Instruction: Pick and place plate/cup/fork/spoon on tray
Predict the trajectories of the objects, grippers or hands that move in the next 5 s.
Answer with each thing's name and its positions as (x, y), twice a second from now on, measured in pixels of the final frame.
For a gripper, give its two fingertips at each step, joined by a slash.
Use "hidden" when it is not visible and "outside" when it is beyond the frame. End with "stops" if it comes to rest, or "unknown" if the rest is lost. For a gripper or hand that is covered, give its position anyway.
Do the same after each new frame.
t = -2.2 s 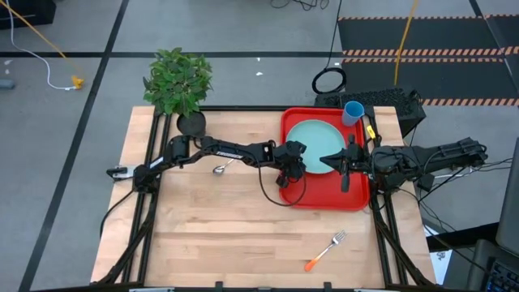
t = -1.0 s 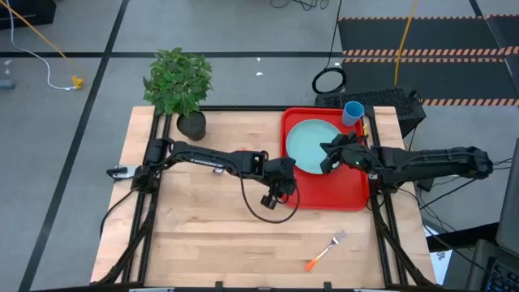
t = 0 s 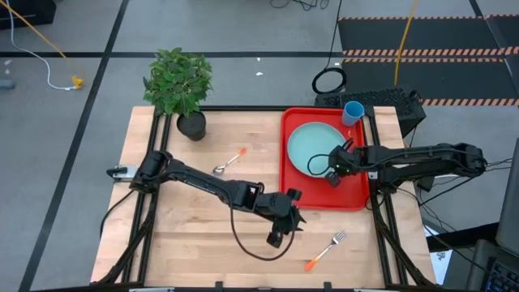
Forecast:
robot's left gripper: (305, 223)/(302, 230) (306, 226)/(303, 232) (305, 232)/(301, 238) (306, 238)/(302, 244) (306, 237)/(302, 243) (307, 241)/(304, 248) (308, 241)/(306, 248) (312, 236)/(312, 243) (301, 248)/(300, 255) (297, 259)/(296, 266) (298, 257)/(297, 264)
robot's right gripper: (334, 167)/(334, 167) (341, 163)/(341, 163) (329, 159)/(329, 159) (337, 152)/(337, 152) (339, 147)/(339, 147) (326, 160)/(326, 160) (313, 170)/(313, 170) (314, 187)/(314, 187) (325, 234)/(325, 234) (331, 254)/(329, 248) (329, 251)/(327, 246)

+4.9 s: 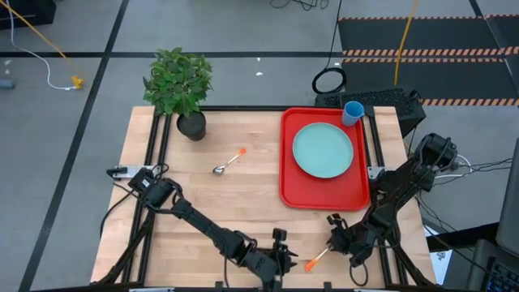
fork with orange handle: (325, 251) (319, 248) (309, 238) (299, 221) (294, 213) (293, 213) (293, 213) (294, 213) (301, 211) (315, 201) (314, 190)
robot's left gripper: (298, 257)/(297, 264) (298, 257)/(297, 264) (299, 245)/(298, 253) (300, 225)/(299, 239) (292, 207)/(293, 222) (298, 210)/(299, 219) (298, 211)/(298, 217) (298, 214)/(298, 214) (304, 210)/(304, 211) (314, 200)/(314, 201) (316, 189)/(316, 190)
robot's right gripper: (330, 251)/(327, 246) (327, 248)/(327, 248) (316, 239)/(316, 239) (305, 218)/(305, 218) (303, 215)/(303, 215) (302, 213)/(302, 213) (301, 214)/(301, 214) (302, 215)/(301, 215) (311, 216)/(311, 206) (321, 203)/(322, 191) (324, 194)/(325, 182)

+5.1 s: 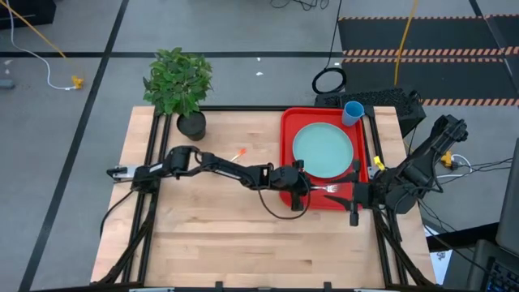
robot's left gripper: (316, 187)/(316, 188) (315, 186)/(314, 187) (314, 182)/(313, 185) (313, 180)/(312, 184) (283, 172)/(283, 177) (272, 177)/(272, 182) stops
robot's right gripper: (325, 193)/(326, 181) (325, 191)/(326, 180) (325, 192)/(326, 180) (325, 191)/(326, 180) (322, 186)/(323, 181) (322, 187)/(322, 187) (325, 184)/(325, 184) (325, 185)/(325, 185) (327, 185)/(327, 185) (333, 184)/(333, 184) (338, 184)/(338, 184)

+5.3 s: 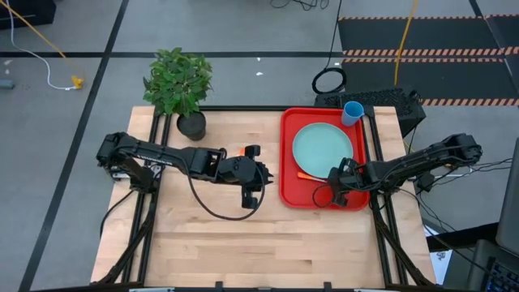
robot's right gripper: (338, 184)/(338, 184) (336, 183)/(336, 183) (335, 183)/(335, 183) (347, 184)/(347, 184) (351, 181)/(351, 181) (342, 181)/(342, 181) (331, 180)/(331, 180) stops

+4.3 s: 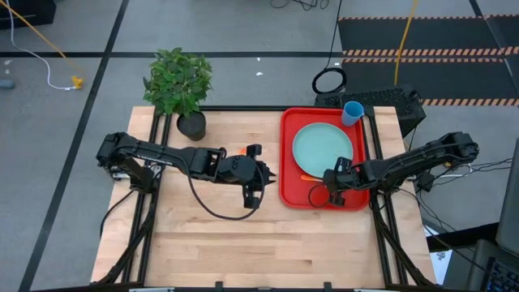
robot's right gripper: (328, 183)/(328, 183) (328, 183)/(328, 183) (328, 181)/(328, 181) (327, 182)/(327, 182) (327, 184)/(327, 184) (327, 185)/(327, 185) (326, 185)/(326, 185) (321, 188)/(321, 188) (315, 192)/(315, 192) stops

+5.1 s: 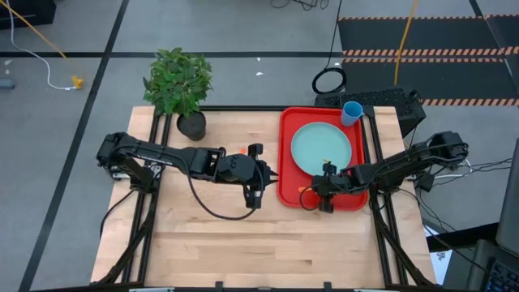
robot's left gripper: (278, 175)/(278, 179) (278, 175)/(278, 179) (278, 175)/(278, 179) (278, 175)/(278, 179) (273, 166)/(273, 170) (268, 182)/(267, 186) (272, 186)/(271, 190) (277, 189)/(277, 192) (284, 189)/(284, 193) (277, 184)/(277, 188) (275, 189)/(274, 193)
robot's right gripper: (314, 189)/(314, 189) (314, 185)/(314, 185) (314, 189)/(314, 189) (317, 198)/(317, 198) (317, 214)/(317, 214) (318, 214)/(318, 214) (318, 213)/(318, 213) (318, 210)/(318, 210) stops

